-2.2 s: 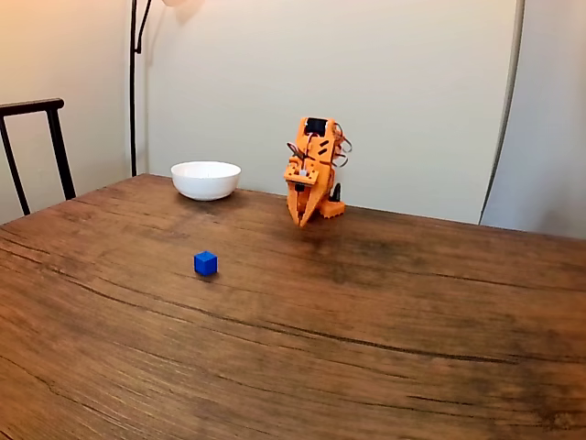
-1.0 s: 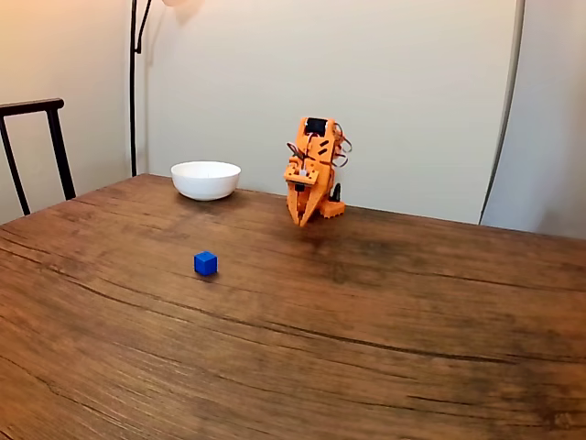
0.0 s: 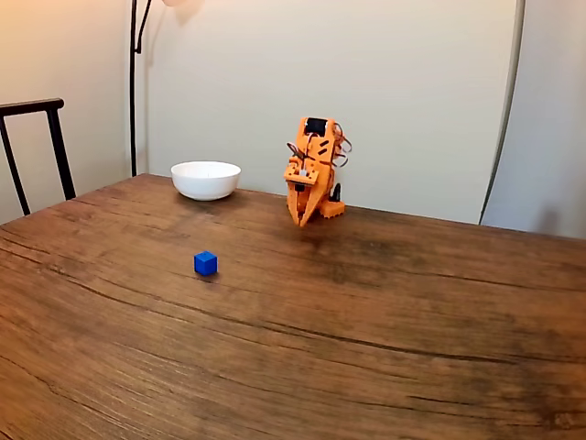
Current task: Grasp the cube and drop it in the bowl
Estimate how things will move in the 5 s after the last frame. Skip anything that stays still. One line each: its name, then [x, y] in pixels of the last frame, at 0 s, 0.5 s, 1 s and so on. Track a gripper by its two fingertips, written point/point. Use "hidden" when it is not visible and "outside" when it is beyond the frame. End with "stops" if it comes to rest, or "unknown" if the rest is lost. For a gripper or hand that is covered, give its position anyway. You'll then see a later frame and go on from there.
gripper: [300, 218]/[300, 218] [300, 218]/[300, 218] [300, 218]/[300, 218] [300, 218]/[300, 218] [300, 218]/[300, 218] [297, 193]/[297, 193] [299, 173]/[298, 173] [292, 168]/[291, 168] [273, 220]/[272, 220] [230, 248]/[229, 248] [224, 241]/[188, 229]

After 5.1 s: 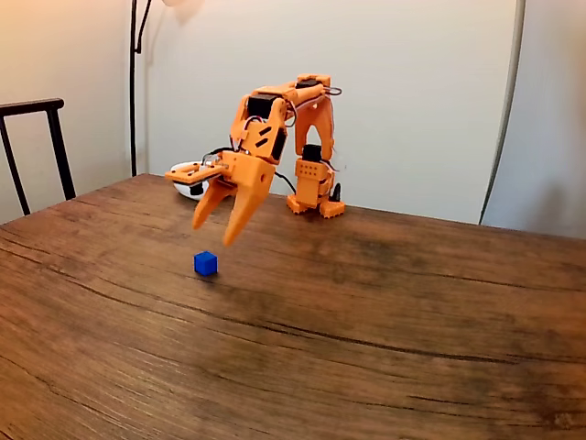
blue cube: [205, 263] [205, 263] [205, 263] [206, 264] [207, 265] [209, 266] [211, 267] [217, 270] [213, 239] [209, 208] [206, 174]
gripper: [223, 238]/[181, 224] [224, 258]/[172, 241] [219, 276]/[171, 260] [216, 279]/[185, 268] [217, 286]/[192, 277] [225, 285]/[200, 277] [226, 285]/[207, 279] [227, 285]/[215, 281] [228, 265]/[216, 261] [225, 222]/[214, 218] [198, 181]/[191, 179]

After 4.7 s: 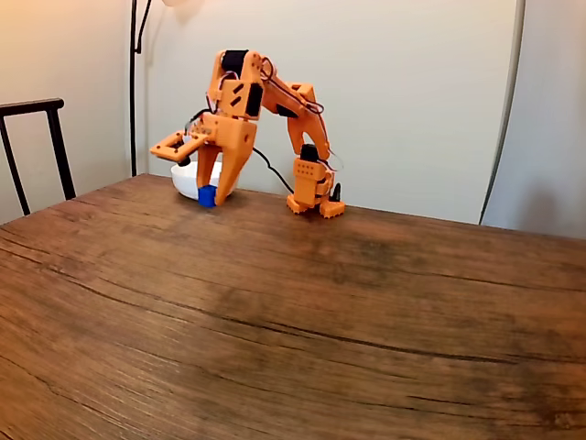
blue cube: [208, 195] [205, 160] [221, 136] [226, 132] [217, 144] [212, 164] [210, 181] hidden hidden hidden hidden
gripper: [214, 204]/[204, 201] [201, 167]/[195, 165] [220, 138]/[217, 137] [221, 133]/[222, 133] [205, 139]/[211, 140] [199, 155]/[205, 157] [200, 158]/[213, 161] [231, 135]/[230, 134] [257, 139]/[256, 139] [279, 143]/[278, 143] [283, 143]/[282, 143]

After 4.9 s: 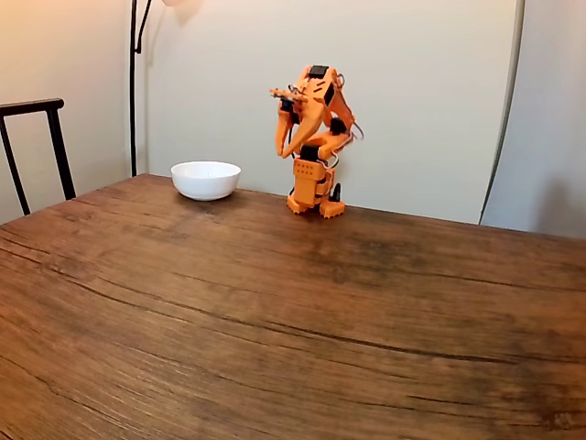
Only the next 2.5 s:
gripper: [281, 144]/[280, 144] [304, 170]/[303, 170] [300, 211]/[300, 211] [300, 220]/[299, 220] stops

